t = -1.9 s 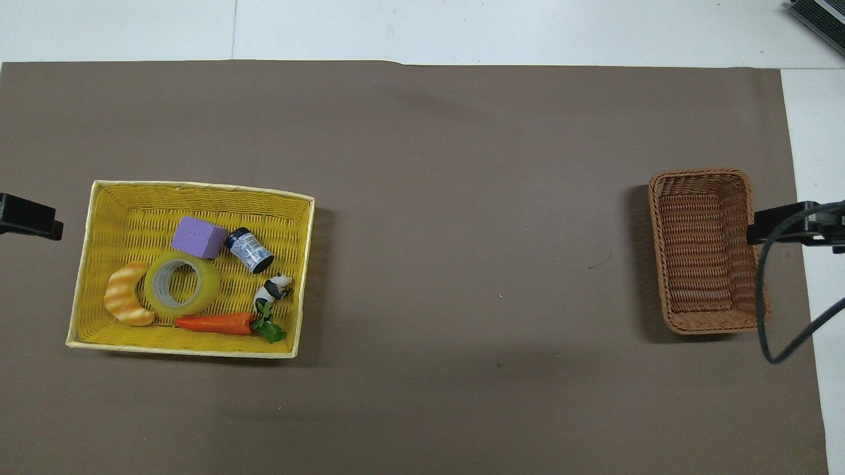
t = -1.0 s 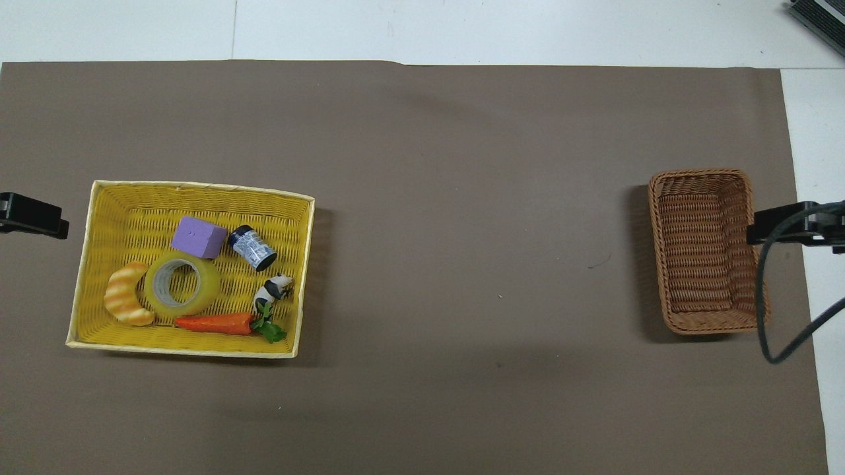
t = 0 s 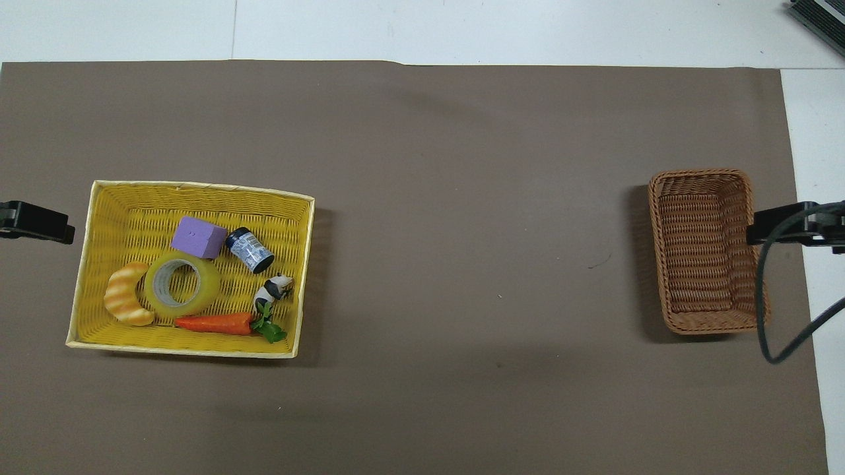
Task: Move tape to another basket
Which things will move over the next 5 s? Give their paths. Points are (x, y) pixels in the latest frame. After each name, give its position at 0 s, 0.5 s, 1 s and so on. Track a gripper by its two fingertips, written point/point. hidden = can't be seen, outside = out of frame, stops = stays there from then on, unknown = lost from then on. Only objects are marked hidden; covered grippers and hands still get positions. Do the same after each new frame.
yellow tape roll: (181, 284) (181, 284) (181, 284) (181, 284) (182, 281) (160, 261) (107, 227) (130, 210) (245, 214) (358, 227) (414, 230)
robot's left gripper: (64, 234)/outside (96, 246)/(29, 242) (141, 259)/(84, 255) (171, 272)/(124, 269) (172, 279)/(160, 278) (145, 260)/(133, 259) (92, 229)/(78, 229) (103, 217)/(90, 218) (228, 220)/(215, 221) (344, 231)/(331, 233) (398, 236)/(385, 239)
robot's right gripper: (835, 243)/(754, 235) (834, 243)/(754, 235) (834, 243)/(754, 235) (831, 243)/(751, 235) (829, 243)/(750, 235) (830, 240)/(751, 232) (830, 240)/(751, 232) (780, 227)/(703, 228) (617, 225)/(554, 220) (504, 237)/(450, 224) (485, 243)/(434, 229)

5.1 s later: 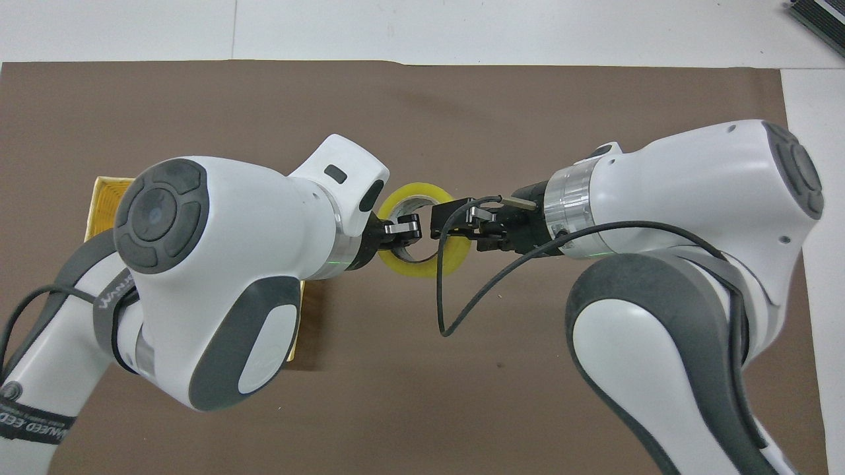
yellow tape roll: (422, 230) (454, 222) (488, 207) (599, 186) (725, 198) (719, 223) (713, 240) (703, 245) (702, 239) (708, 230) (708, 230)
robot's left gripper: (402, 236)/(388, 239) (425, 232)/(399, 236) (400, 206)/(336, 235) (264, 199)/(203, 212) (116, 215)/(47, 218) (86, 221)/(12, 215) (64, 223)/outside stops
robot's right gripper: (482, 242)/(435, 230) (481, 234)/(459, 228) (487, 219)/(486, 219) (599, 190)/(598, 190) (741, 211)/(740, 210) (720, 230)/(720, 230) (714, 249)/(714, 249) (710, 247)/(699, 245) (728, 232)/(707, 230) (744, 178)/(701, 184) (714, 179)/(661, 183)

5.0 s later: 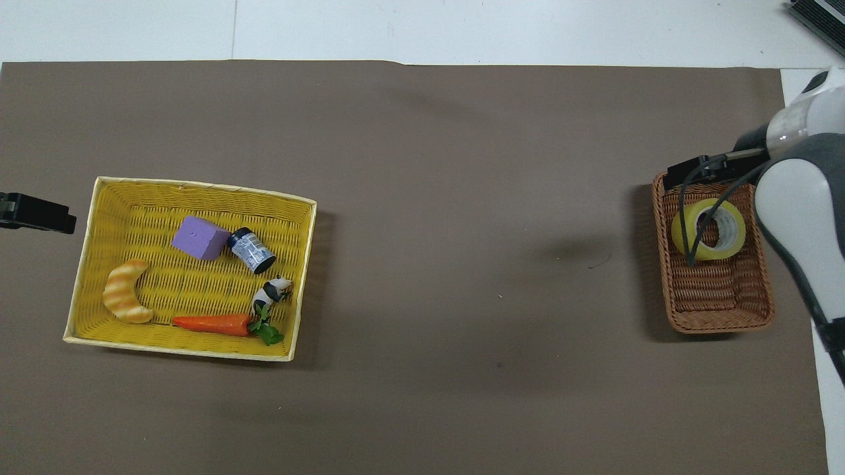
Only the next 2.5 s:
robot's right gripper: (720, 177)/(668, 183) (678, 201)/(617, 197) (805, 236)/(728, 225) outside/(784, 251) outside/(777, 255) outside/(776, 250)

